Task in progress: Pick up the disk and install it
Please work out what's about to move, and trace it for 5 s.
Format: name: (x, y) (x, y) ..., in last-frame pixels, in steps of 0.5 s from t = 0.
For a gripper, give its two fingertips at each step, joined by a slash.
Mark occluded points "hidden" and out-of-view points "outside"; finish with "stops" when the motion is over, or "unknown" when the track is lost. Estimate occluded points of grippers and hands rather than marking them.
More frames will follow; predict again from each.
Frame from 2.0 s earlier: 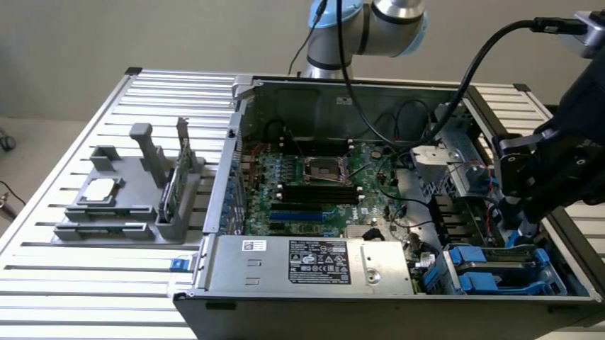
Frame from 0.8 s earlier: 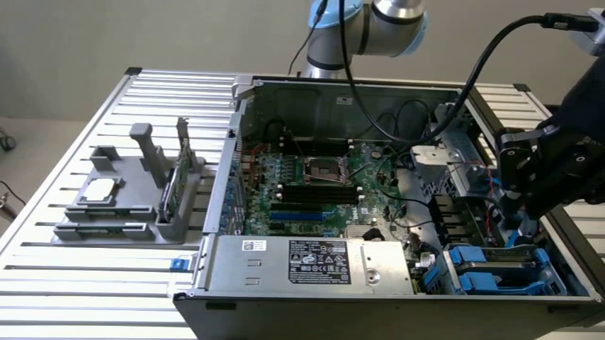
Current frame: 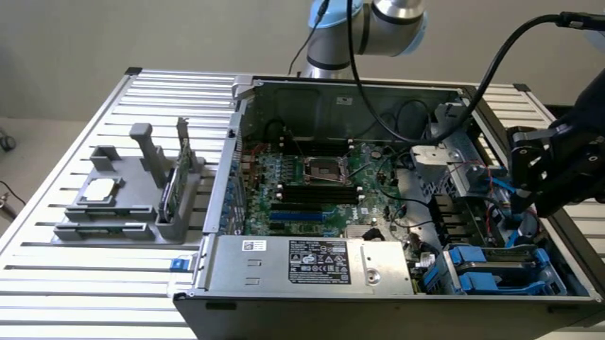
gripper: (536, 213)/(514, 209) (539, 213)/(517, 209) (541, 214)/(518, 210) (541, 213)/(519, 208) (540, 211)/(517, 206) (541, 210)/(519, 204) (548, 213)/(526, 206) (550, 214)/(527, 207) (551, 217)/(529, 208) (553, 219)/(530, 209) (553, 222)/(531, 211)

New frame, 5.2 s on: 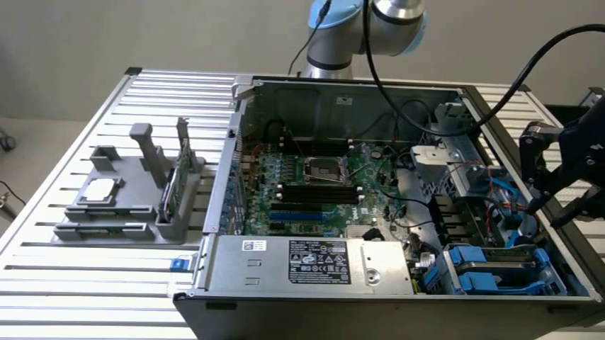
gripper: (552, 224)/(530, 212) (551, 230)/(530, 217) (555, 242)/(533, 229) (553, 249)/(532, 235) (551, 251)/(530, 237) (550, 253)/(528, 238) (551, 254)/(524, 234) (544, 252)/(525, 237) (539, 251)/(526, 240) (537, 249)/(524, 238) (536, 247)/(524, 236)

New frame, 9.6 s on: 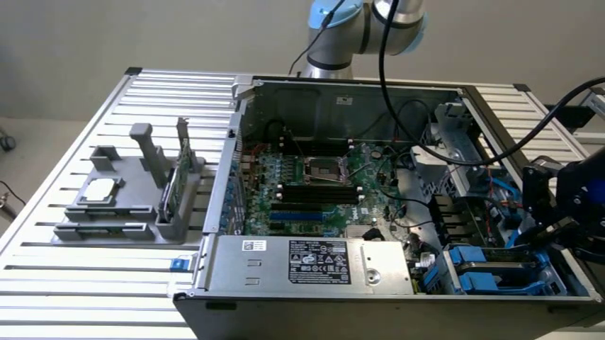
black cable connector: (522, 242) (522, 239) (522, 237) (521, 235) (520, 234) (516, 234) (510, 232) (507, 232) (504, 231) stops
gripper: (531, 244)/(526, 239) (529, 244)/(524, 239) (529, 242)/(524, 237) (529, 240)/(524, 235) (528, 240)/(523, 235) (523, 240)/(518, 235) (516, 240)/(512, 235) (512, 239)/(507, 234) (507, 235)/(502, 230) (507, 238)/(502, 233) (509, 242)/(504, 237)

